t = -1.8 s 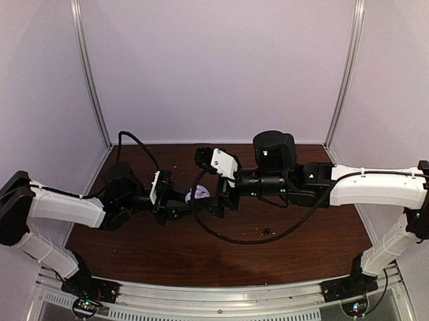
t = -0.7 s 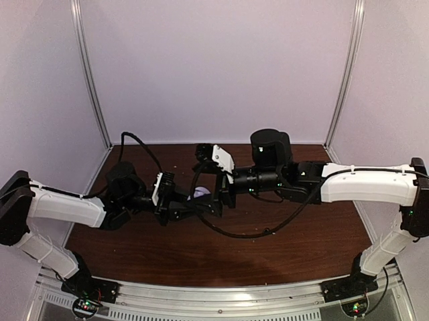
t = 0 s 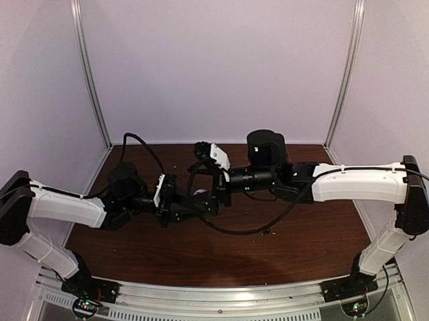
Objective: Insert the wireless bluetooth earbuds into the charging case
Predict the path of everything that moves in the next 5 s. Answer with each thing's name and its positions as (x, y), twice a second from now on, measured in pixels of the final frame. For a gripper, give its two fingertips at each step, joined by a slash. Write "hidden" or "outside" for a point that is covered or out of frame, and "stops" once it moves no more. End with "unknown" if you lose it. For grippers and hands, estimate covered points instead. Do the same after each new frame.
purple charging case: (200, 199) (200, 199) (200, 197) (199, 197) (194, 185) (186, 171) (187, 172) (187, 173) stops
robot's left gripper: (205, 206)/(204, 213) (206, 205)/(204, 213) (206, 204)/(204, 211) (205, 203)/(204, 211) (199, 190)/(199, 197) (190, 174)/(192, 180) (190, 176)/(193, 182) (191, 177)/(193, 183) stops
robot's right gripper: (183, 200)/(190, 169) (183, 204)/(187, 174) (185, 202)/(188, 170) (188, 195)/(190, 162) (195, 169)/(206, 142) (202, 160)/(211, 152) (193, 164)/(200, 157) (188, 173)/(194, 165) (185, 178)/(189, 171) (185, 183)/(190, 172) (189, 168)/(193, 160)

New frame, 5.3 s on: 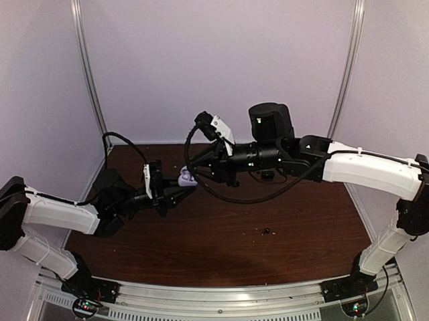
purple charging case: (188, 177) (188, 177) (188, 178) (188, 178) (188, 179) (188, 177) (190, 176) (191, 175) (192, 170) (191, 164) (189, 165)
robot's left gripper: (193, 180)/(195, 187) (193, 181)/(195, 187) (194, 183)/(196, 189) (193, 181)/(195, 187) (194, 184)/(195, 190) (194, 180)/(195, 187) (195, 179)/(196, 184) (198, 178)/(199, 183) (200, 179)/(200, 183) (198, 173)/(199, 176) (191, 167)/(193, 173)
robot's right gripper: (188, 168)/(191, 162) (189, 176)/(190, 173) (188, 182)/(190, 178) (192, 186)/(196, 170) (191, 191)/(198, 163) (189, 195)/(192, 174) (190, 191)/(194, 173) (191, 192)/(197, 172) (192, 198)/(202, 171) (205, 176)/(215, 154) (204, 155)/(213, 148)

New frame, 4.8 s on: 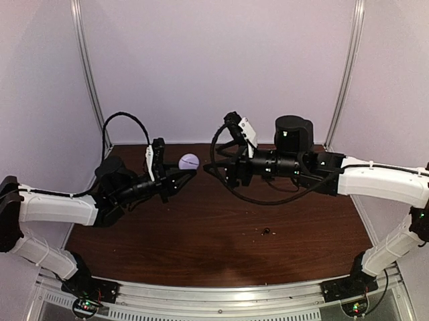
purple charging case: (189, 162) (190, 169) (192, 170) (194, 176) (192, 165) (192, 161) (182, 167) (179, 173) stops
robot's left gripper: (193, 167)/(195, 171) (193, 172)/(195, 177) (196, 173)/(198, 178) (198, 180)/(199, 185) (194, 170)/(197, 173) (195, 168)/(198, 168) (184, 175)/(187, 173) (182, 180)/(184, 178) (179, 180)/(186, 174) (163, 185)/(178, 174) (131, 148)/(150, 142)
robot's right gripper: (204, 167)/(216, 150) (202, 151)/(207, 146) (195, 165)/(197, 162) (193, 169)/(193, 168) (213, 172)/(219, 166) (238, 150)/(249, 145) (249, 146)/(265, 139) (249, 147)/(266, 140) (253, 146)/(273, 138) (268, 137)/(289, 133) (265, 166)/(285, 163)

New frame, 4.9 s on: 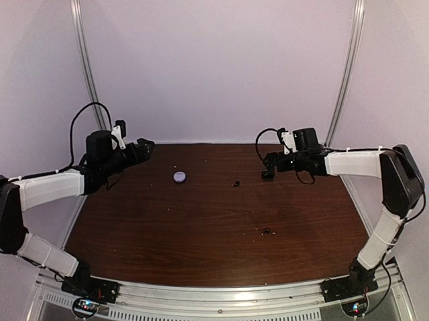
black charging case: (267, 175) (267, 175) (267, 175) (261, 165) (250, 153) (244, 155) (237, 157) (232, 160) (230, 165) stops
robot's left gripper: (135, 151)/(154, 145) (118, 146)/(139, 140) (120, 148)/(140, 143) (132, 150)/(149, 148) (170, 153)/(183, 159) (194, 154)/(209, 164) (187, 142)/(198, 152) (211, 148)/(216, 153) (218, 159)/(221, 163) (223, 165)/(226, 168) (225, 165)/(226, 167)
robot's right gripper: (264, 161)/(285, 159) (263, 177)/(281, 175) (262, 175)/(276, 173) (264, 176)/(274, 173) (243, 148)/(252, 143) (218, 143)/(226, 142) (231, 150)/(241, 140) (226, 170)/(236, 154) (224, 176)/(235, 159) stops

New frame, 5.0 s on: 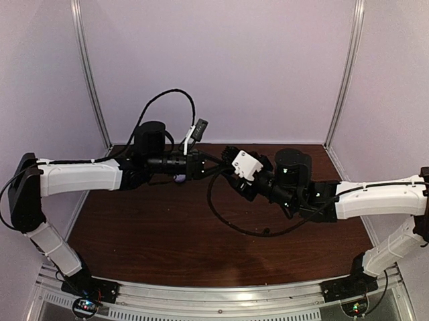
black charging case: (229, 167) (226, 165) (218, 172) (216, 183) (219, 187) (221, 188) (221, 186) (222, 183) (225, 180) stops
robot's left gripper: (225, 165)/(226, 167) (223, 166)/(224, 168) (207, 167)/(208, 173) (211, 180)/(210, 186) (214, 184)/(213, 190) (216, 185)/(214, 191) (216, 177)/(216, 187) (212, 164)/(213, 172) (202, 155)/(205, 165) (220, 169)/(221, 186) (221, 167)/(223, 180)
robot's right gripper: (223, 173)/(234, 157) (221, 178)/(238, 153) (230, 185)/(238, 166) (222, 201)/(222, 185) (220, 200)/(221, 189) (220, 196)/(221, 190) (221, 193)/(222, 187) (223, 195)/(223, 189) (230, 191)/(231, 184) stops

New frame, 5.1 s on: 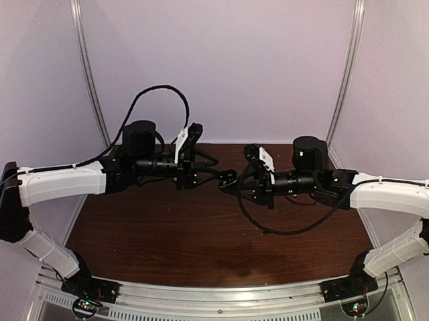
black charging case: (229, 181) (227, 185) (226, 185) (226, 186) (227, 185) (233, 177) (265, 150) (280, 141) (290, 138) stops
robot's left gripper: (218, 163)/(220, 174) (215, 163)/(217, 175) (219, 169)/(218, 184) (222, 168)/(223, 178) (223, 166)/(225, 178) (213, 148)/(216, 163) (214, 169)/(220, 178) (257, 205)/(259, 214) (270, 222)/(271, 230) (269, 227)/(270, 232) (235, 232)/(236, 233)
robot's right gripper: (229, 191)/(230, 185) (229, 194)/(229, 187) (228, 196)/(228, 189) (228, 197)/(229, 190) (228, 197)/(229, 191) (233, 190)/(234, 185) (265, 159)/(267, 155) (281, 147)/(283, 144) (287, 146)/(289, 144) (288, 148)/(290, 145) (285, 149)/(287, 146)

